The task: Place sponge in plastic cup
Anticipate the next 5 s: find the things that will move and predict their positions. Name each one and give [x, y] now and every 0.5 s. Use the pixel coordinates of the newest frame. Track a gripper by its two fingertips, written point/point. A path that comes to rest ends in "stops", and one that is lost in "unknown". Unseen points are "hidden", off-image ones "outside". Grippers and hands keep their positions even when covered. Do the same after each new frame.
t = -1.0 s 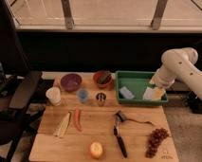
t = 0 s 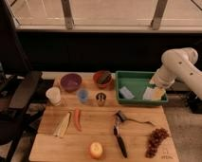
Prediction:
robot's right gripper: [154, 100]/[151, 84] [154, 100]/[151, 84] [154, 100]/[151, 84] [153, 99]/[150, 83] [137, 90]/[140, 77] [130, 88]/[139, 78] [128, 89]/[136, 80] [124, 91]/[133, 82] [125, 93]/[134, 84] [126, 95]/[135, 88] [126, 98]/[133, 92]

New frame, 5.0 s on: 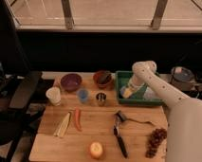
blue sponge: [127, 93] [129, 91] [128, 82] [114, 83] [105, 85] [101, 85] [88, 88] [78, 90] [80, 91] [82, 91] [84, 90]
robot's right gripper: [126, 98]/[133, 92] [130, 93]/[132, 92] [130, 83]/[131, 83] [118, 83]/[118, 82] [109, 86]/[109, 85] [107, 86]/[107, 85] [89, 88]/[90, 87] [79, 92]/[79, 91] [81, 95]/[83, 88] [83, 98]/[86, 83] [83, 99]/[87, 83]

